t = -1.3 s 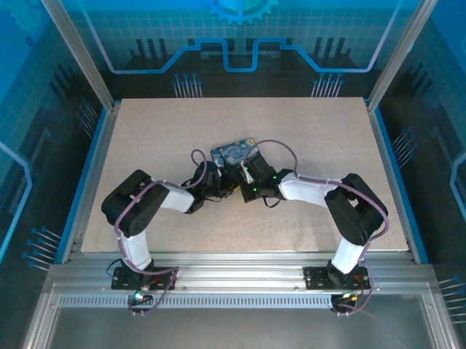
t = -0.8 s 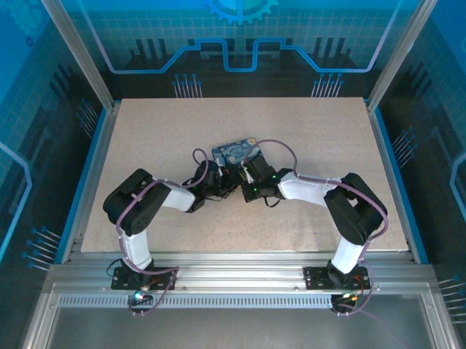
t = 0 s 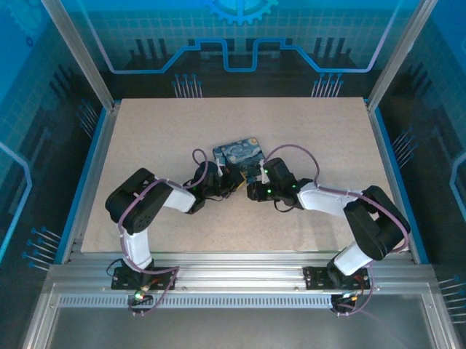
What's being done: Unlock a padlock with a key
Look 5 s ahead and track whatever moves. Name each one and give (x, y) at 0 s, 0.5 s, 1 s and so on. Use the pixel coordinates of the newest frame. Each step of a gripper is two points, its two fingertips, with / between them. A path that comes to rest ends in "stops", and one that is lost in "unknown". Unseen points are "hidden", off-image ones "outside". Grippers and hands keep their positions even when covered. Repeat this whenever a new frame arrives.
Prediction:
small blue padlock with keys: (249, 179) (249, 179) (248, 179) hidden hidden hidden hidden hidden hidden (280, 180) (280, 180)
robot's left gripper: (244, 176)/(244, 176) (240, 181)/(243, 178) (227, 183)/(231, 178) (220, 184)/(225, 179) (218, 184)/(223, 179) (216, 184)/(220, 178) (213, 182)/(217, 177) (213, 182)/(217, 177) (213, 180)/(217, 174) (210, 182)/(216, 175) (179, 170)/(198, 160)
robot's right gripper: (247, 188)/(254, 188) (259, 179)/(266, 180) (248, 184)/(258, 183) (243, 179)/(255, 178) (243, 176)/(251, 175) (239, 176)/(243, 175) (237, 183)/(239, 182) (249, 172)/(250, 171) (275, 176)/(277, 176) (276, 180)/(289, 181) (295, 160)/(321, 166)

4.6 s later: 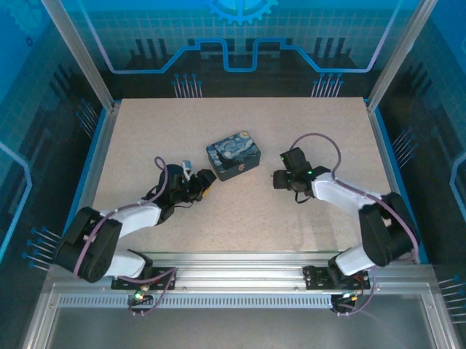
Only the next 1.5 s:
robot's left gripper: (208, 182)/(215, 174) (167, 165)/(190, 158) (145, 168)/(171, 167) (143, 162)/(168, 161)
robot's right gripper: (277, 176)/(295, 178) (302, 159)/(328, 165) (313, 162)/(339, 166) (306, 161)/(331, 162)

